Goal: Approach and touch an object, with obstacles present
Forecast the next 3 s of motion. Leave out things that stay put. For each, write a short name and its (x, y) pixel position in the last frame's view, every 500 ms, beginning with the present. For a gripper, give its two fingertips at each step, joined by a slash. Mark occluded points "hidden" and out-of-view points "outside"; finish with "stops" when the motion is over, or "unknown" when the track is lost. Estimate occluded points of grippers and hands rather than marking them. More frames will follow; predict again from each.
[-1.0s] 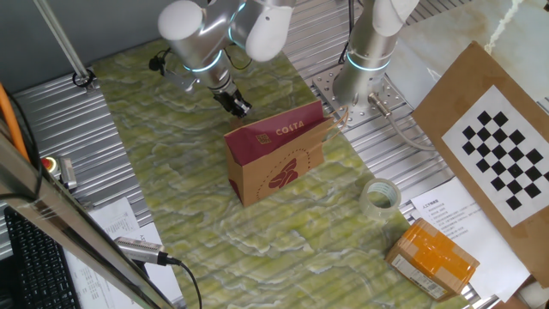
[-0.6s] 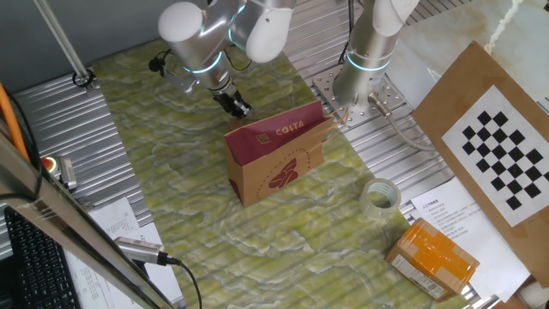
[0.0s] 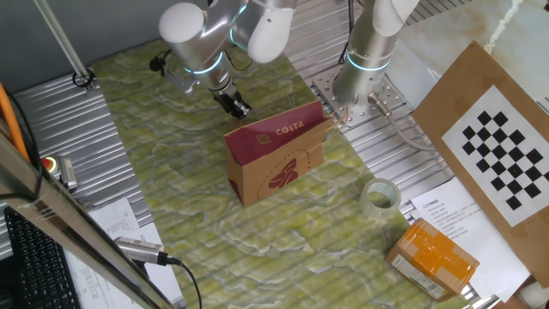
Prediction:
gripper: (239, 114)/(239, 114) (239, 113)/(239, 113) (237, 109)/(237, 109) (232, 101)/(232, 101) (209, 95)/(209, 95) (198, 96)/(198, 96) (192, 98)/(192, 98)

